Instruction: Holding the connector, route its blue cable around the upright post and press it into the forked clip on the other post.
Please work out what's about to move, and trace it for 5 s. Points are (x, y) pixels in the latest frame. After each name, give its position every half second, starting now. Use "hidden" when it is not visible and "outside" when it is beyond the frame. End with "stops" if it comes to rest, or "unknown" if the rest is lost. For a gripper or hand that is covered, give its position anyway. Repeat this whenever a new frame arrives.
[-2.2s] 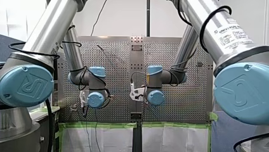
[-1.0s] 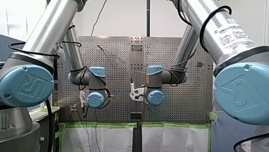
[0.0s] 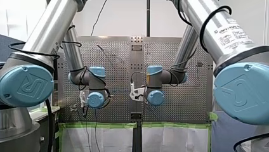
blue cable with connector: (101, 118) (101, 118) (101, 118) (101, 118) (101, 118) (101, 118) (101, 118) (102, 119) (103, 119) (102, 117) (102, 110)
robot's left gripper: (106, 93) (106, 93) (106, 93) (106, 93) (106, 93) (106, 93) (106, 93) (109, 93) (110, 95) (109, 92) (106, 85)
robot's right gripper: (144, 90) (144, 90) (144, 90) (144, 90) (144, 90) (144, 90) (144, 90) (147, 93) (149, 96) (146, 91) (146, 81)

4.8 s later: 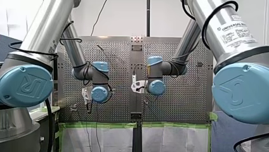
blue cable with connector: (102, 113) (102, 105) (98, 97) (94, 90) (91, 83) (91, 79) (89, 78) (85, 80) (84, 82) stops
robot's left gripper: (107, 88) (107, 77) (103, 64) (98, 50) (93, 36) (94, 33) (90, 34) (88, 39) (86, 43) (89, 45) (91, 49)
robot's right gripper: (145, 85) (144, 72) (143, 53) (139, 47) (138, 43) (135, 35) (132, 38) (130, 40) (130, 41) (129, 43) (128, 47)

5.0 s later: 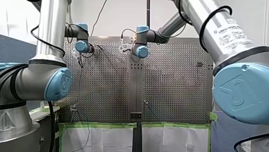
blue cable with connector: (84, 84) (85, 84) (86, 84) (87, 85) (91, 83) (94, 83) (97, 83) (100, 83) (103, 84) (104, 84) (105, 83)
robot's left gripper: (91, 49) (91, 53) (91, 56) stops
robot's right gripper: (128, 47) (128, 52) (127, 59) (127, 72) (131, 91) (137, 111) (143, 121) (150, 132) (158, 145) (158, 136) (157, 128)

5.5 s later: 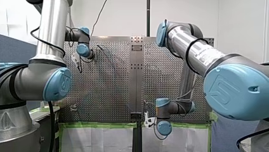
robot's left gripper: (91, 56) (91, 57) (91, 57) (90, 57) (88, 59) (85, 59) (84, 54) (87, 37) (89, 29) (89, 20) (90, 22)
robot's right gripper: (160, 118) (165, 110) (168, 103) (172, 107) (175, 108) (175, 109) (175, 109) (174, 109) (171, 107) stops

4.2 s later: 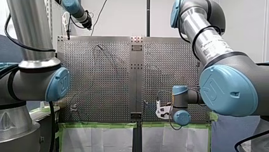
robot's left gripper: (89, 26) (89, 20) (92, 28) (95, 36) (96, 37) (92, 37) (87, 36) (82, 35) (84, 36) (89, 36) (91, 32)

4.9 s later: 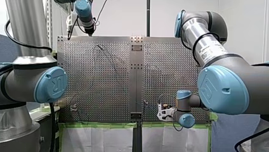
blue cable with connector: (110, 80) (110, 80) (110, 80) (110, 80) (110, 80) (110, 80) (110, 80) (110, 80) (110, 80) (111, 77) (111, 75)
robot's left gripper: (90, 32) (95, 35) (103, 39) (108, 43) (110, 44) (111, 49) (108, 49) (108, 50) (107, 47) (107, 42) (107, 36)

